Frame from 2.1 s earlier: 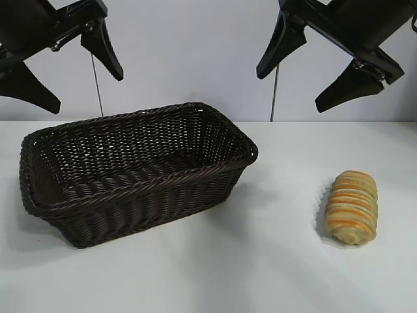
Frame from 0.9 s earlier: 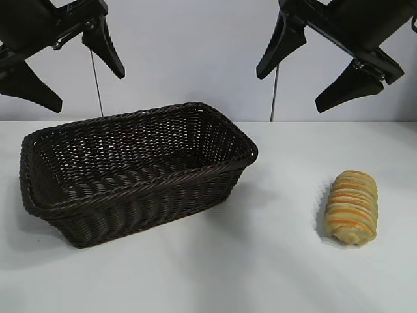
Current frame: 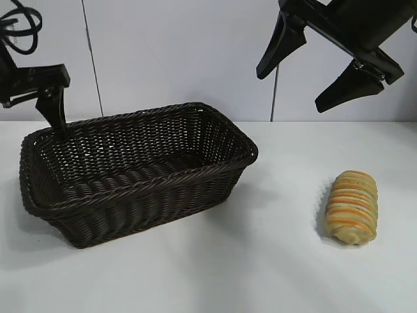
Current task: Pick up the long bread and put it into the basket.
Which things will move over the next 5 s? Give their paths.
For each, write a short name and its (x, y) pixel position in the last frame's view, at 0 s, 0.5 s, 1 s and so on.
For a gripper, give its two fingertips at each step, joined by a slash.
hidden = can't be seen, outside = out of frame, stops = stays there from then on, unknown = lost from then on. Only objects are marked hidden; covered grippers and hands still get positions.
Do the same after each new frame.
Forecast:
dark wicker basket: (136, 173) (136, 173) (137, 171) (147, 159) (174, 148) (184, 172) stops
left gripper: (0, 147)/(65, 136) (2, 197)/(71, 185) (34, 181)/(53, 178) (49, 155)/(65, 151) (78, 142)/(93, 137) (84, 169)/(110, 165) (58, 135)/(109, 132) (35, 91)/(96, 87) outside outside outside

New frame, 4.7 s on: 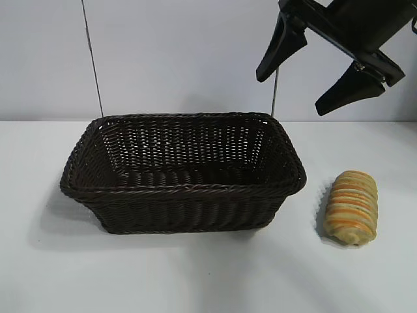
right gripper: (259, 80)/(319, 112) (259, 80)/(318, 112) (259, 80)/(318, 112) (259, 80)/(318, 112) (259, 81)/(318, 112) (260, 82)/(319, 113) (261, 83)/(320, 113) (265, 74)/(324, 102) (355, 53)/(403, 76) outside (398, 149)/(416, 176)

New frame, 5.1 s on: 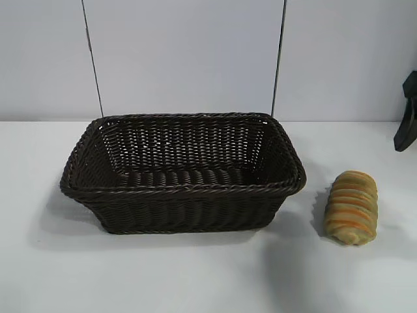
long striped bread: (352, 207) (352, 207) (352, 207) (357, 203) (366, 129) (320, 88) (260, 93) (199, 135) (192, 164) (195, 172) (195, 172)
right gripper: (398, 149)/(416, 176) (355, 176)/(416, 198) (341, 200)/(395, 217) (348, 191)/(360, 198) (357, 117)/(366, 123) (320, 77)/(321, 83) (270, 83)/(269, 91) (216, 129)/(218, 139) (203, 165)/(205, 176) (200, 154)/(204, 164) (196, 97)/(241, 90)

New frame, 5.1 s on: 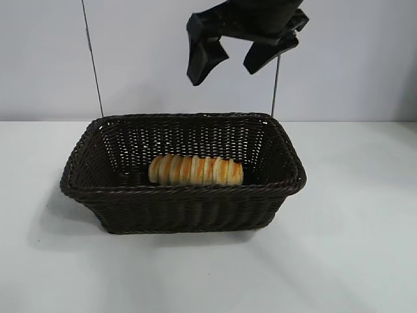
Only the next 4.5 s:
right gripper: (195, 83)/(250, 72) (289, 47)/(349, 47) (370, 56)/(416, 57) outside outside outside outside outside outside outside

